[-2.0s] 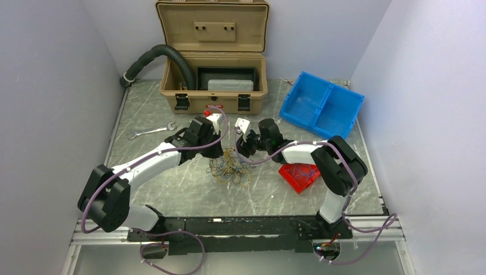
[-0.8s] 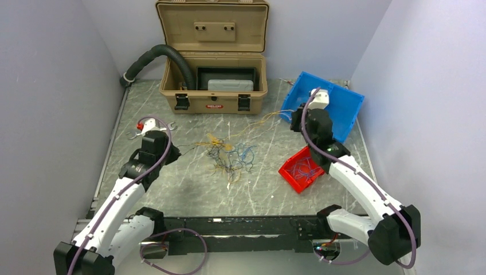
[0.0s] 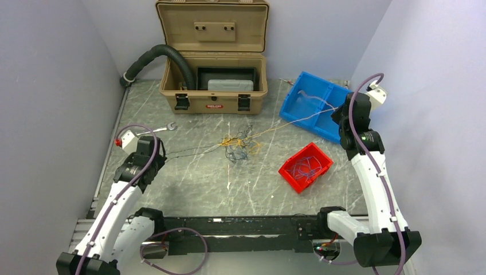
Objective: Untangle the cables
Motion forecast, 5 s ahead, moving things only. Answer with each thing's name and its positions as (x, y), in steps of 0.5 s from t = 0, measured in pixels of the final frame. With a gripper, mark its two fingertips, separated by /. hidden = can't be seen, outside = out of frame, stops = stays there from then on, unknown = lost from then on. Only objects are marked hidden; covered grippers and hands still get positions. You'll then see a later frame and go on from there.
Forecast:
orange cable: (285, 123) (277, 114) (260, 102) (253, 88) (284, 80) (299, 88) (268, 114) (272, 129) (275, 141) (272, 143) (270, 144)
yellow cable: (237, 144) (240, 146) (246, 142) (249, 144) (252, 143) (236, 144) (227, 146) (229, 149) stops
blue cable: (238, 151) (240, 149) (242, 147) (244, 149) (252, 148) (238, 153) (230, 152) (229, 153) stops
black cable: (239, 144) (242, 145) (247, 144) (248, 145) (255, 145) (239, 151) (233, 150) stops
black cable: (215, 151) (223, 151) (234, 149) (242, 148) (246, 148) (231, 150) (224, 149) stops
robot's left gripper: (157, 160)/(157, 160) (185, 147)/(188, 146) (207, 132)/(222, 137) (237, 122)/(249, 135) (243, 143)/(247, 145) (217, 143)/(217, 143) (203, 147)/(203, 147) (208, 151)/(208, 151) stops
robot's right gripper: (342, 110)/(342, 110) (309, 108)/(309, 108) (280, 71)/(280, 71) (272, 63)/(272, 63) (317, 18)/(317, 18) (353, 54)/(354, 54) (298, 116)/(299, 116) (309, 119)/(310, 119) (270, 125)/(291, 126) (239, 147)/(253, 139) (241, 158)/(244, 154)

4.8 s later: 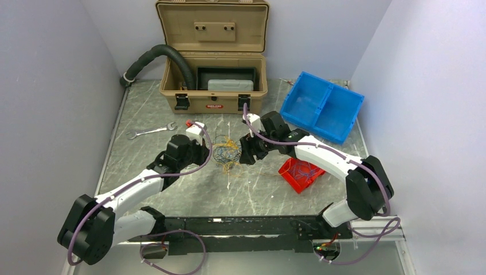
orange cable: (270, 144) (270, 144) (272, 142) (322, 133) (314, 115) (270, 83) (272, 103) (275, 127) (274, 147) (271, 148) (270, 149)
yellow cable: (230, 152) (230, 152) (232, 147) (214, 149) stops
robot's left gripper: (210, 151)/(210, 151) (210, 151)/(210, 151) (207, 150)/(207, 150) (191, 152)/(191, 152) (191, 150)/(191, 150) (196, 150)/(196, 150) stops
robot's right gripper: (240, 161)/(249, 154) (238, 158)/(244, 153) (261, 135)/(262, 134) (334, 119)/(334, 119) (321, 102)/(321, 102) (275, 50)/(276, 50) (279, 79)/(279, 79) (284, 98)/(284, 98) (279, 132)/(280, 132) (273, 153)/(273, 153) (266, 152)/(270, 151)

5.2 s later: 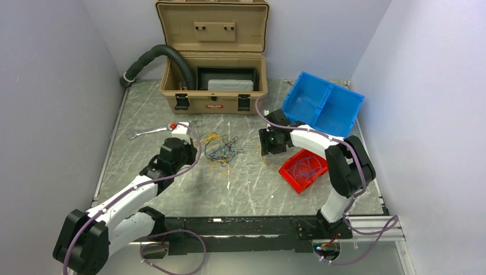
orange cable: (270, 149) (270, 149) (269, 150) (266, 150) (267, 139) (302, 100) (337, 97) (349, 112) (345, 118) (340, 123) (339, 125)
robot's right gripper: (262, 154)/(272, 153) (256, 159)/(272, 155) (260, 159)/(269, 157) (261, 159)/(262, 158) (261, 144)/(261, 144) (295, 95)/(295, 95) (333, 90)/(333, 91) (344, 101)/(344, 101) (336, 110)/(340, 116) (337, 98)/(346, 108) (339, 95)/(351, 108)

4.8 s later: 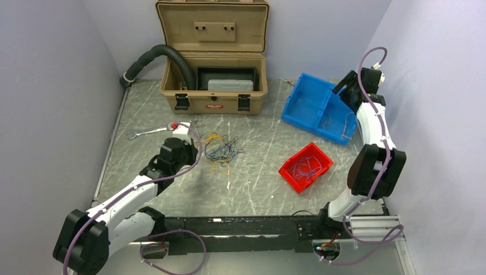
robot's right gripper: (335, 91)/(348, 103) (338, 119)/(349, 132) (346, 130)/(354, 144) (347, 131)/(353, 141) (348, 136)/(348, 136) (347, 118)/(347, 118) (338, 110)/(344, 118) (326, 96)/(340, 106) (270, 116)/(290, 119) (241, 137)/(258, 134) (237, 149)/(250, 146)

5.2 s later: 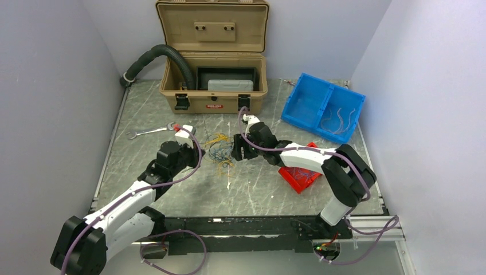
yellow cable: (220, 149) (221, 149) (219, 150) (207, 154) (209, 159) (211, 160) stops
blue cable: (223, 151) (225, 150) (255, 140) (265, 138) (271, 140) (259, 135) (246, 131) (245, 134) (245, 134) (243, 135) (239, 137)
black cable: (228, 148) (228, 147) (268, 140) (275, 139) (269, 141) (255, 138) (241, 134) (241, 134) (241, 134) (241, 131) (241, 129)
black cable: (217, 148) (219, 147) (226, 145) (217, 147) (220, 154) (222, 162) (224, 170) (222, 172) (219, 172) stops
robot's left gripper: (204, 151)/(204, 151) (203, 151)/(203, 151) (186, 153)/(186, 153) (170, 155)/(170, 155) (190, 153)/(191, 153) (197, 148)/(210, 152) (202, 146)/(217, 156) (208, 149)/(221, 161) (220, 144)/(230, 157) (229, 129)/(239, 139) (231, 131)/(231, 131)
robot's right gripper: (232, 154)/(244, 150) (239, 149)/(239, 149) (289, 134)/(289, 134) (312, 132)/(312, 132) (293, 124)/(293, 124) (279, 108)/(279, 108) (262, 110)/(262, 110) (261, 107)/(261, 107) (260, 108)/(260, 108) (258, 110)/(258, 110) (265, 113)/(265, 113)

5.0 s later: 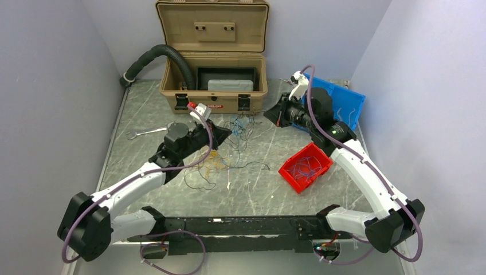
blue cable: (238, 137) (234, 150) (230, 156) (230, 157) (231, 157) (265, 150) (279, 150) (268, 131) (255, 146) (252, 150) (252, 150)
black cable: (241, 129) (235, 137) (234, 139) (234, 137) (232, 137) (209, 129) (189, 130) (190, 131) (215, 121) (257, 105) (288, 98)
black cable: (217, 172) (217, 172) (217, 172) (217, 172) (217, 172) (219, 168) (220, 167) (222, 161) (221, 165) stops
robot's left gripper: (231, 131)/(231, 131) (232, 136)/(232, 136) (234, 133)/(234, 133) (233, 133)/(233, 133) (232, 134)/(232, 134) (198, 122)/(198, 122) (173, 127)/(173, 127) (182, 123)/(182, 123) (204, 105)/(204, 105) (253, 92)/(253, 92) (295, 82)/(295, 82)
robot's right gripper: (265, 113)/(265, 113) (260, 142)/(274, 140) (245, 157)/(253, 153) (238, 150)/(244, 147) (240, 146)/(240, 146) (273, 133)/(273, 133) (295, 139)/(295, 139) (280, 111)/(280, 111) (278, 127)/(295, 129) (325, 120)/(344, 133) (338, 117)/(356, 132)

